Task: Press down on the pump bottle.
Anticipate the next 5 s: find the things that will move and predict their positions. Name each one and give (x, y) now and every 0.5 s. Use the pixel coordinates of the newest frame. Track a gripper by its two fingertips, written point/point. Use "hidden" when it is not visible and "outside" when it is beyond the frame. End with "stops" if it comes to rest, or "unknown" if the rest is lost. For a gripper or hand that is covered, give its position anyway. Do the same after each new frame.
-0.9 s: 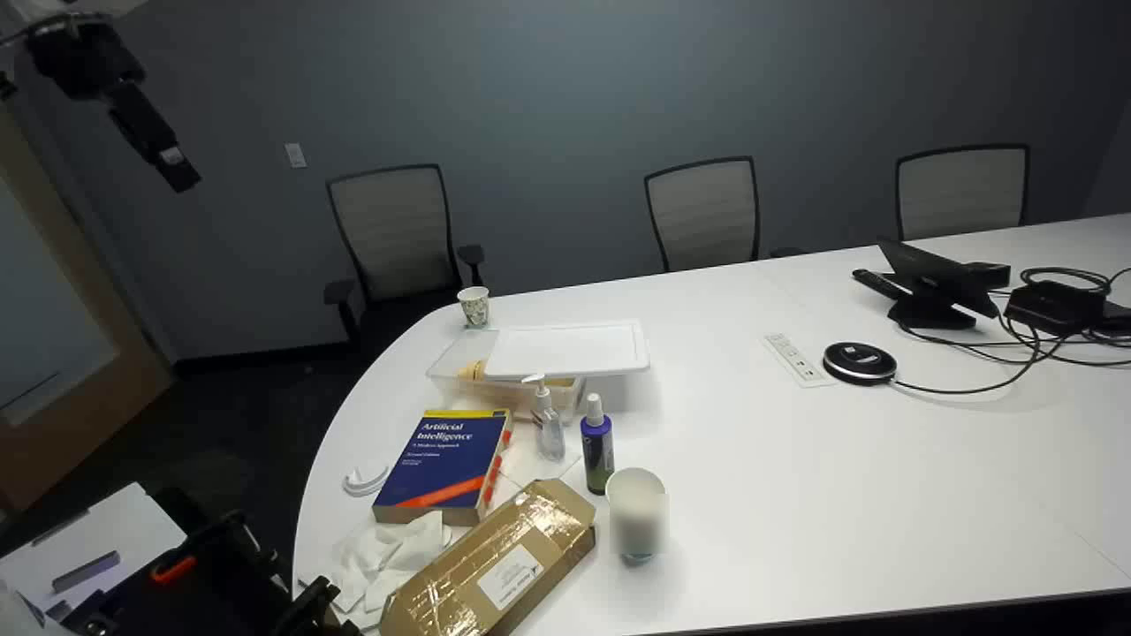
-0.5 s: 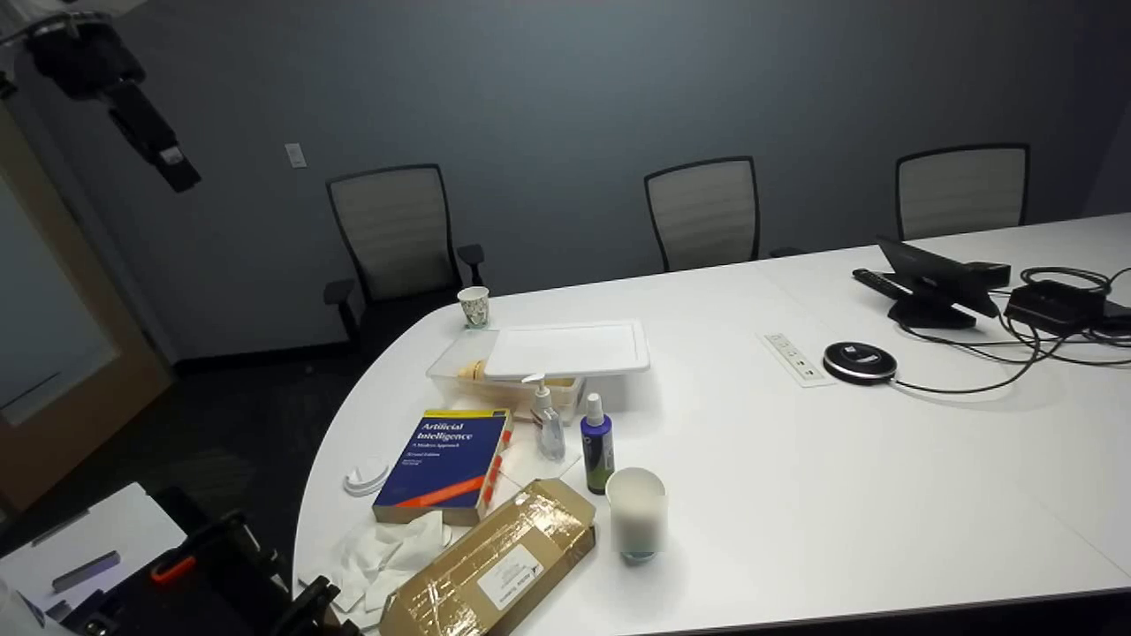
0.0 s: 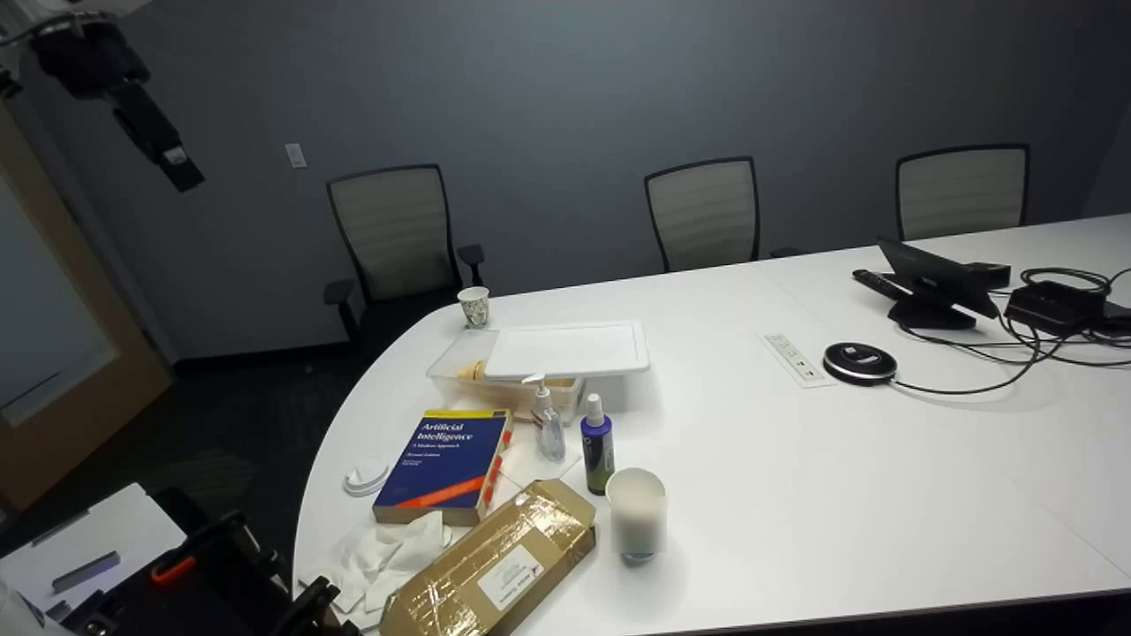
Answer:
gripper: (199, 181)/(191, 186) (271, 167)/(258, 164) (386, 176)/(367, 168) (474, 222)/(447, 211) (512, 289)/(484, 272) (533, 327)/(505, 307) (543, 346)/(527, 335) (542, 357)/(542, 357) (540, 368)/(540, 368) stops

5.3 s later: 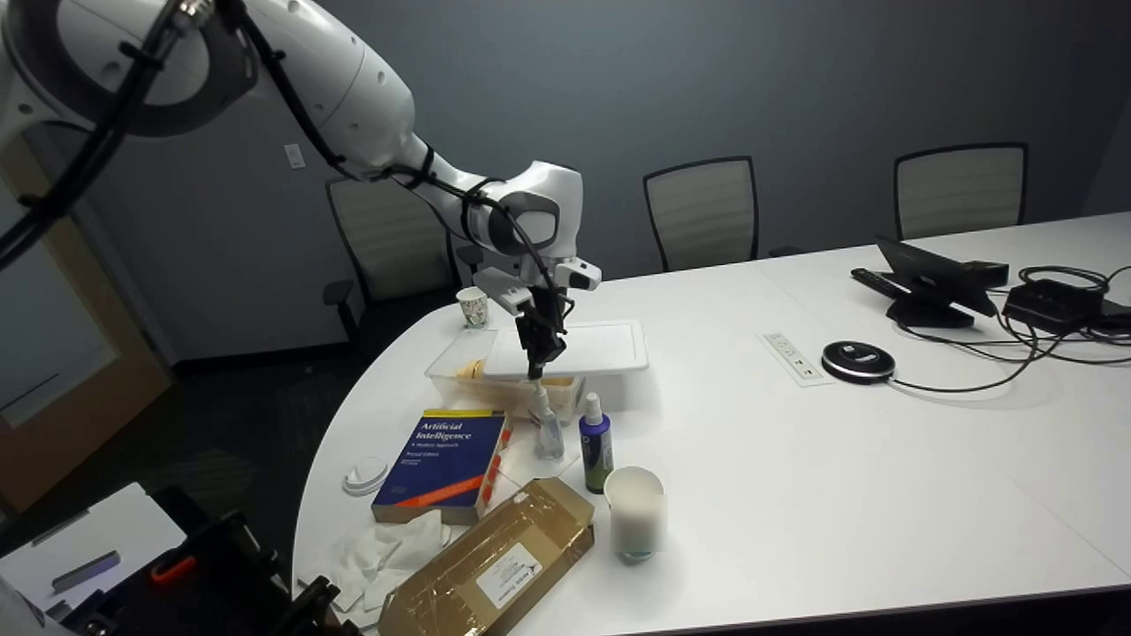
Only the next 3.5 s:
gripper: (536, 377)/(536, 377) (535, 382)/(535, 381) (529, 387)/(529, 387) (533, 383)/(533, 383) (535, 374)/(535, 374) (537, 345)/(537, 345) (532, 293)/(525, 287) (525, 275)/(508, 259)

